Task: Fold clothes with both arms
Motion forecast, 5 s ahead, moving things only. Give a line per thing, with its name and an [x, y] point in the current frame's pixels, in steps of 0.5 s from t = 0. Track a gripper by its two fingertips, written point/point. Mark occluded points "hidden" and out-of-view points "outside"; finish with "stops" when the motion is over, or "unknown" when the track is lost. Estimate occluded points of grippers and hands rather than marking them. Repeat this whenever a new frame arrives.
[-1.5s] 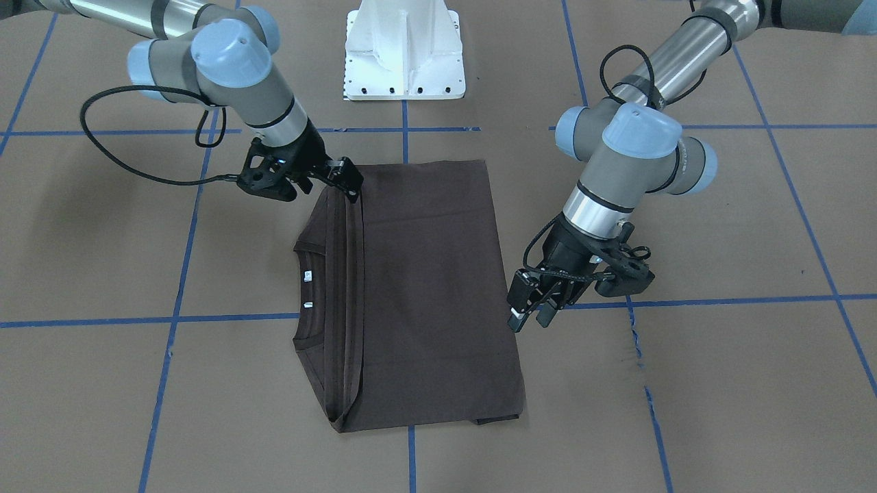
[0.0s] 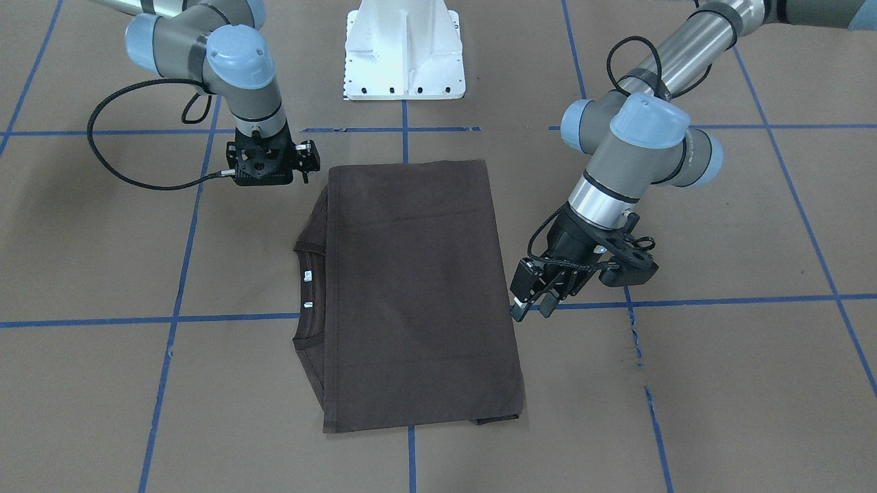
robot's left gripper: [542, 317]/[516, 320] [542, 317]/[516, 320] [542, 316]/[516, 319] [541, 316]/[515, 319] [541, 315]/[514, 318] [540, 314]/[514, 317] [538, 311]/[511, 314] [513, 259]/[491, 262] [488, 187]/[469, 193] [478, 165]/[459, 172] [478, 159]/[461, 166]
robot's right gripper: [306, 181]/[260, 183] [344, 187]/[302, 178] [362, 202]/[336, 188] [357, 200]/[332, 185] [358, 197]/[332, 182] [355, 195]/[336, 184] [348, 187]/[347, 186] [343, 174]/[342, 174] stops

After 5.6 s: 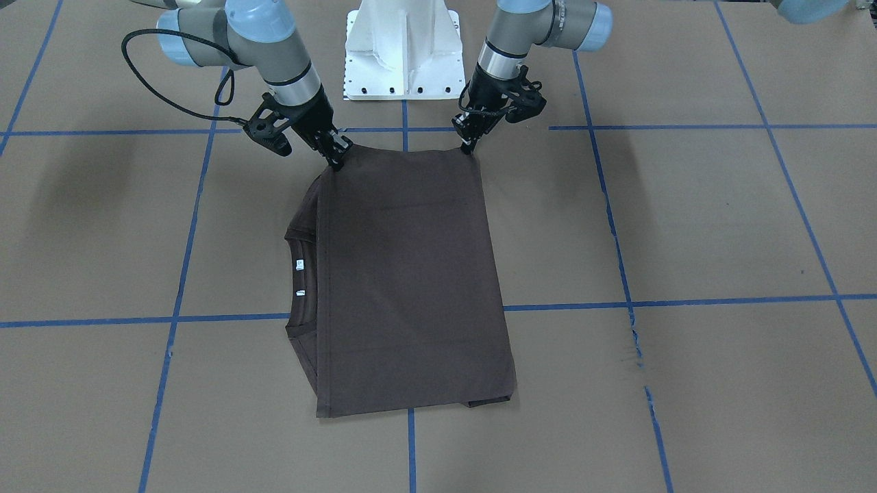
dark brown T-shirt: [400, 281] [389, 264] [377, 248] [368, 243] [367, 271] stops
robot's left gripper: [465, 156]/[464, 156] [460, 132]/[459, 133] [454, 110]/[453, 110] [445, 163]/[444, 163] [456, 243]/[456, 244] [488, 338]/[468, 343] [514, 304]/[464, 311] [503, 287]/[480, 290] [493, 283]/[493, 283] stops
robot's right gripper: [338, 168]/[337, 168] [329, 132]/[328, 131] [322, 112]/[321, 112] [312, 172]/[311, 172] [302, 245]/[301, 244] [311, 348]/[288, 328] [304, 348]/[269, 320] [352, 285]/[339, 279] [367, 279]/[367, 279] [356, 292]/[356, 292] [333, 324]/[333, 324]

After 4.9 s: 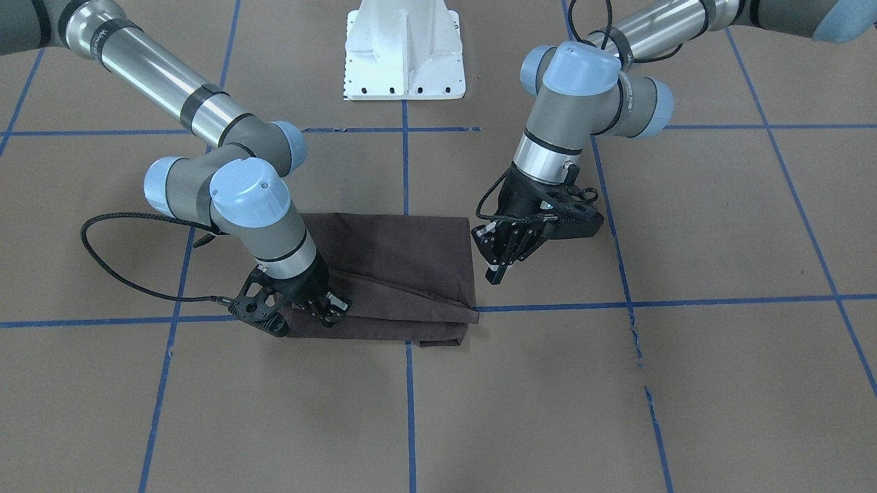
robot's left gripper: [492, 284]/[491, 284] [492, 283]/[491, 283] [491, 283]/[491, 283] [491, 282]/[491, 282] [496, 280]/[496, 280] [486, 280]/[486, 280] [438, 292]/[437, 292] [427, 314]/[427, 314] [465, 375]/[464, 375] [547, 367]/[547, 367] [707, 297]/[707, 297]
robot's right gripper: [330, 324]/[330, 324] [372, 284]/[372, 284] [388, 263]/[388, 263] [376, 285]/[376, 285] [329, 349]/[329, 349] [306, 389]/[306, 389] [229, 374]/[229, 374] [219, 367]/[219, 367] [214, 363]/[214, 363] [149, 369]/[149, 369] outside

